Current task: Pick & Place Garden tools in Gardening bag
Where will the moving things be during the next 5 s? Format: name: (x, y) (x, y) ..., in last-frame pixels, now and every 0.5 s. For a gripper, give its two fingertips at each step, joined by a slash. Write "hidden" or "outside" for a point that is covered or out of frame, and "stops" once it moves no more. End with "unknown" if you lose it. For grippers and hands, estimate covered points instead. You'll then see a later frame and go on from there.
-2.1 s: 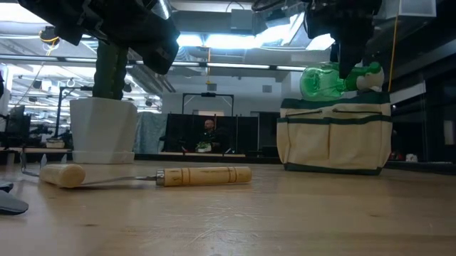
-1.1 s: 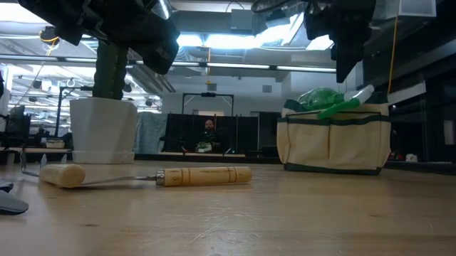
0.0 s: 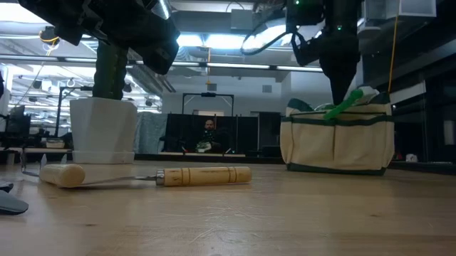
robot's right gripper: (338, 99)/(338, 100) (347, 67)/(347, 68) (365, 38)/(364, 42) (379, 55)/(371, 60) (375, 72)/(355, 74) (367, 91)/(349, 88) (353, 90)/(350, 89) (347, 73)/(346, 73) (340, 73)/(343, 73) (342, 80)/(353, 80) (338, 81)/(356, 84)

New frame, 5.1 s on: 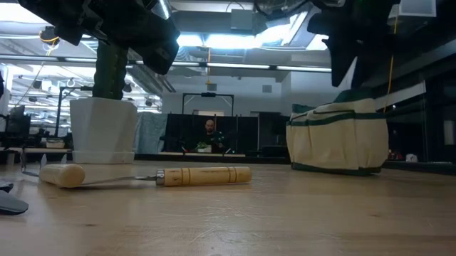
wooden-handled trowel: (167, 177) (167, 177) (167, 177) (167, 177) (167, 177) (167, 177) (167, 177) (167, 177) (167, 177) (167, 177) (209, 178)
robot's right gripper: (335, 80)/(353, 84) (299, 44)/(312, 57) (265, 26)/(277, 40) (252, 42)/(264, 56) (252, 44)/(263, 57) (234, 25)/(246, 43) outside/(200, 20) (183, 45)/(187, 59) (186, 97)/(190, 101) (190, 141)/(191, 138) (226, 179)/(223, 174)

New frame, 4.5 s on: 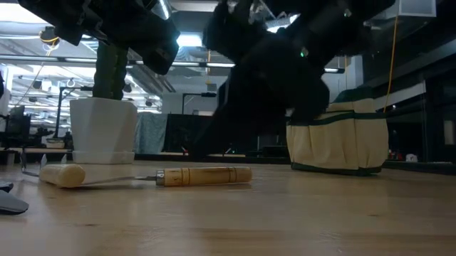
wooden-handled trowel: (167, 177) (212, 178) (257, 178) (302, 179) (304, 178) (305, 178) (305, 178) (305, 178) (303, 181) (306, 136) (266, 53)
robot's right gripper: (191, 145)/(192, 141) (228, 180)/(225, 175) (297, 177)/(294, 175) (350, 181)/(346, 178) (316, 173)/(315, 170) (274, 159)/(278, 157) (277, 177)/(282, 173) (278, 182)/(282, 179) (280, 178)/(280, 178) (280, 118)/(279, 119) (251, 34)/(250, 39)

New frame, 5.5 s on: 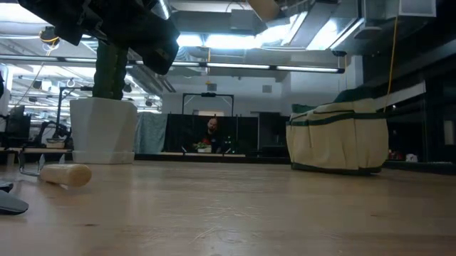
wooden-handled trowel: (232, 0) hidden hidden (255, 0) (269, 15) (293, 46) (302, 66) (303, 76) (307, 76) (306, 71) (307, 68)
robot's right gripper: outside outside outside outside outside (285, 24)/(286, 27) (294, 49)/(295, 50) (294, 69)/(296, 70) (296, 56)/(297, 57) (296, 52)/(297, 53) (298, 52)/(299, 53)

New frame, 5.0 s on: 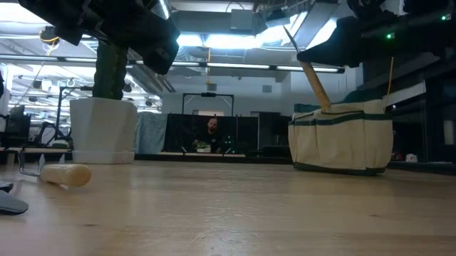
canvas gardening bag with green trim: (341, 135) (345, 136) (347, 136) (347, 135) (350, 135) (355, 135) stops
wooden-handled trowel: (307, 68) (315, 85) (318, 95) (318, 95) (323, 97) (326, 100) (324, 107) (322, 107) stops
robot's right gripper: (298, 52)/(299, 53) (305, 72)/(306, 71) (307, 83)/(309, 83) (309, 87)/(310, 87) (314, 83)/(316, 84) (318, 87)/(325, 90) (312, 70)/(320, 76) (290, 53)/(296, 60) (317, 79)/(319, 83) (319, 101)/(321, 99) (320, 116)/(321, 114)

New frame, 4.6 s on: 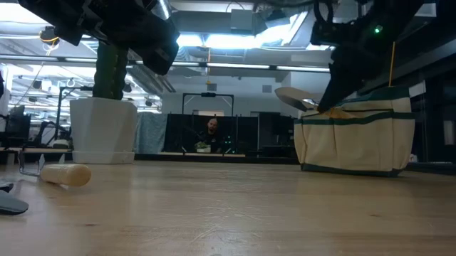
wooden-handled trowel: (321, 107) (319, 110) (305, 85) (298, 29) (291, 41) (264, 68) (253, 73) (244, 71) (241, 69) (239, 46) (237, 24)
robot's left gripper: (175, 34)/(172, 31) (175, 34)/(172, 31) (175, 34)/(172, 31) (175, 34)/(172, 31) (175, 34)/(172, 31) (183, 45)/(180, 40) (194, 50)/(185, 35) (205, 40)/(198, 28) (209, 38)/(208, 34) (207, 51)/(207, 51) (193, 29)/(193, 29)
robot's right gripper: (319, 106)/(321, 103) (320, 115)/(320, 114) (302, 85)/(302, 85) (295, 33)/(292, 34) (292, 54)/(289, 52) (266, 78)/(264, 75) (253, 82)/(252, 81) (243, 78)/(244, 77) (240, 74)/(241, 74) (235, 70)/(240, 72) (228, 67)/(245, 85)

